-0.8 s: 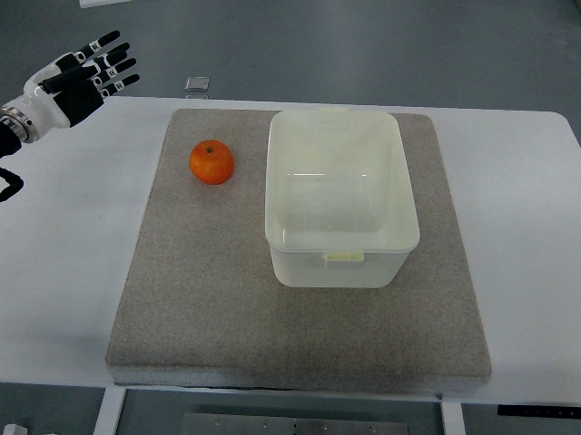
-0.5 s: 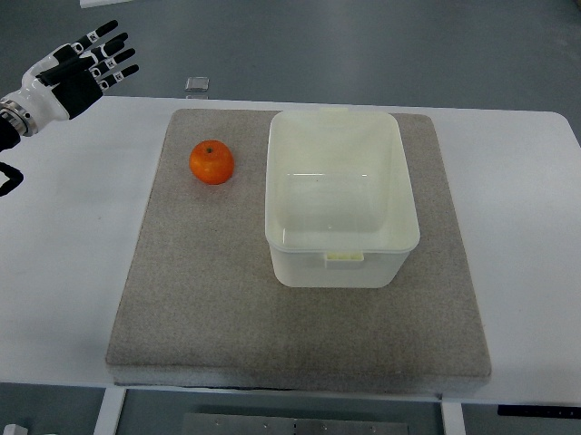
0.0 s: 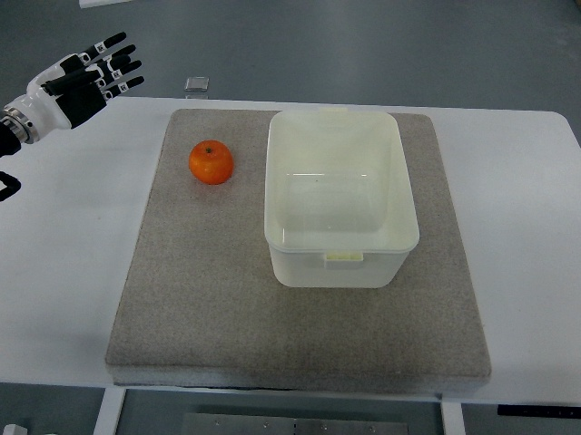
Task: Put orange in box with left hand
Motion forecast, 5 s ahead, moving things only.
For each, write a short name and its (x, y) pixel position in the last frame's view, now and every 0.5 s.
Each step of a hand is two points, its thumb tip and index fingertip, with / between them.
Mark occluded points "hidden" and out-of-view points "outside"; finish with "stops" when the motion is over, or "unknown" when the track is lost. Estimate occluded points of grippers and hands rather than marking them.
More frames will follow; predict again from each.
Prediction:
orange fruit: (212, 162) (212, 162) (212, 162) (212, 162) (212, 162) (211, 162) (210, 163) (190, 101) (258, 120) (308, 147) (321, 170)
left robot hand: (129, 60)/(124, 35) (156, 128)/(157, 78) (150, 160)/(165, 98) (181, 176)/(210, 116) (195, 182)/(227, 129) (202, 187)/(237, 141) (205, 186)/(231, 150) (184, 126)/(214, 87) (246, 147)/(287, 108) (292, 174)/(339, 138) (307, 196)/(351, 163)

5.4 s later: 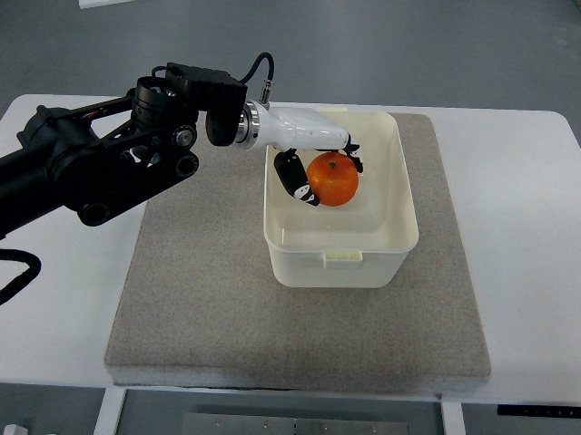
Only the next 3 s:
orange fruit: (332, 179) (311, 227) (301, 246) stops
left robot hand: (318, 204)/(361, 171) (311, 180)/(368, 122) (277, 133)/(322, 74) (226, 70)/(237, 28) (190, 36)/(184, 6) (180, 46)/(177, 20) (170, 56)/(171, 33)

